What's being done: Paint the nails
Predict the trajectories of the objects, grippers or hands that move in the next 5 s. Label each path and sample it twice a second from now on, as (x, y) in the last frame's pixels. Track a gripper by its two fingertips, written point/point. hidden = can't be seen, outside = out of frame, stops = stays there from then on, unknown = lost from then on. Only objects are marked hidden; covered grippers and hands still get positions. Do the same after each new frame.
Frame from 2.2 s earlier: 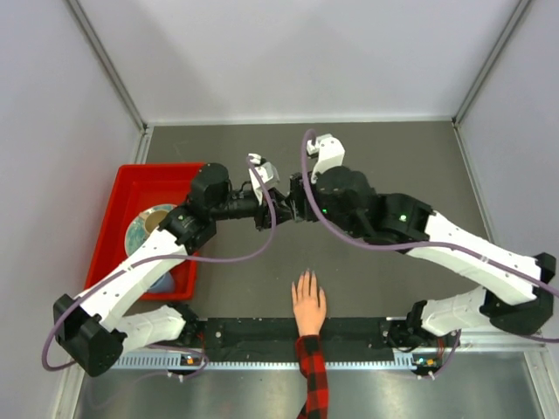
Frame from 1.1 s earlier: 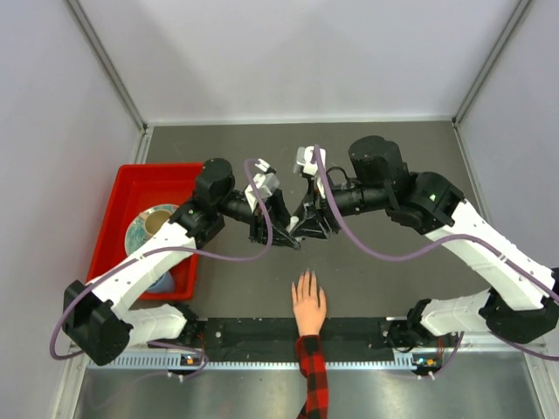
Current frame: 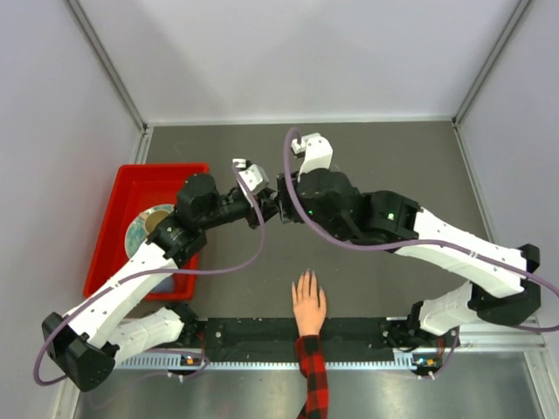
small nail polish bottle with white cap: (274, 196) (291, 220) (295, 229) (294, 230) (293, 227) (277, 194) (289, 210) (295, 225) (296, 220) (286, 207) (283, 202)
robot's left gripper: (285, 198)/(288, 204) (304, 228)/(303, 235) (303, 239)/(301, 246) (303, 240)/(301, 246) (304, 234)/(303, 241) (276, 192)/(280, 197) (299, 218)/(299, 226) (303, 235)/(302, 241) (303, 227)/(303, 233) (292, 208)/(294, 214) (289, 201)/(294, 212)
robot's right gripper: (278, 198)/(300, 190) (303, 211)/(315, 190) (293, 231)/(296, 218) (293, 231)/(298, 213) (295, 222)/(296, 218) (286, 204)/(286, 204) (307, 195)/(322, 181) (292, 226)/(295, 214) (295, 212)/(295, 211) (289, 197)/(290, 197) (289, 198)/(290, 197)

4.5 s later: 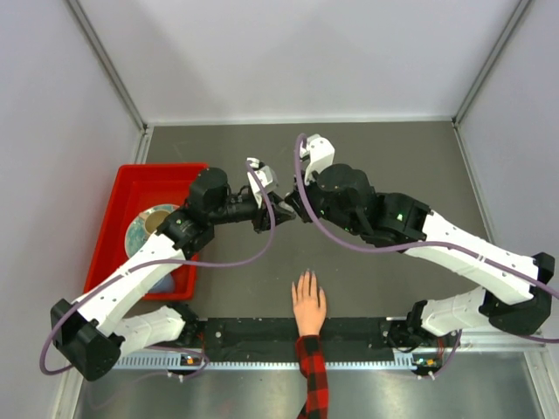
small nail polish bottle with white cap: (286, 206) (283, 202) (284, 201) (282, 199) (283, 203) (288, 201) (326, 161) (335, 154) (327, 149) stops
robot's left gripper: (292, 208)/(294, 214) (290, 203)/(293, 211) (292, 204)/(294, 211) (292, 204)/(294, 211) (293, 207)/(295, 214) (292, 204)/(296, 214) (250, 168)/(276, 192) stops
robot's right gripper: (289, 197)/(290, 197) (289, 197)/(290, 196) (287, 196)/(292, 193) (282, 202)/(290, 197) (283, 198)/(292, 193) (285, 195)/(287, 194) (332, 149)/(334, 149) (338, 144)/(340, 144) (331, 140)/(332, 140) (327, 145)/(331, 144) (318, 137)/(341, 134)

